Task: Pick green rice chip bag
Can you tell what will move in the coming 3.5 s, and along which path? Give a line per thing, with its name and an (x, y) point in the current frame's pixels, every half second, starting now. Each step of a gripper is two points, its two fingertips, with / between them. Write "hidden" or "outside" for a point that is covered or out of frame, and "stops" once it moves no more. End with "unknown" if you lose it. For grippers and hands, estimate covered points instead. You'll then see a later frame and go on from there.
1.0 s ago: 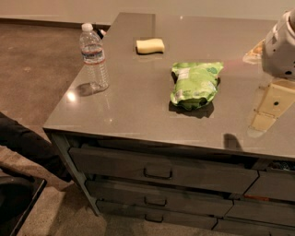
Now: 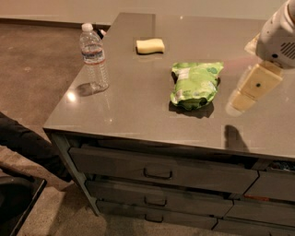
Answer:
green rice chip bag: (195, 85) (195, 85) (195, 85) (195, 85) (195, 83) (192, 81) (193, 67) (196, 53)
robot gripper: (231, 113)/(246, 49) (212, 100)/(237, 48) (200, 94)/(227, 52) (195, 98)/(220, 62) (193, 99)/(211, 75) (190, 94)/(201, 81) (192, 79)/(201, 70) (195, 65)/(203, 56)

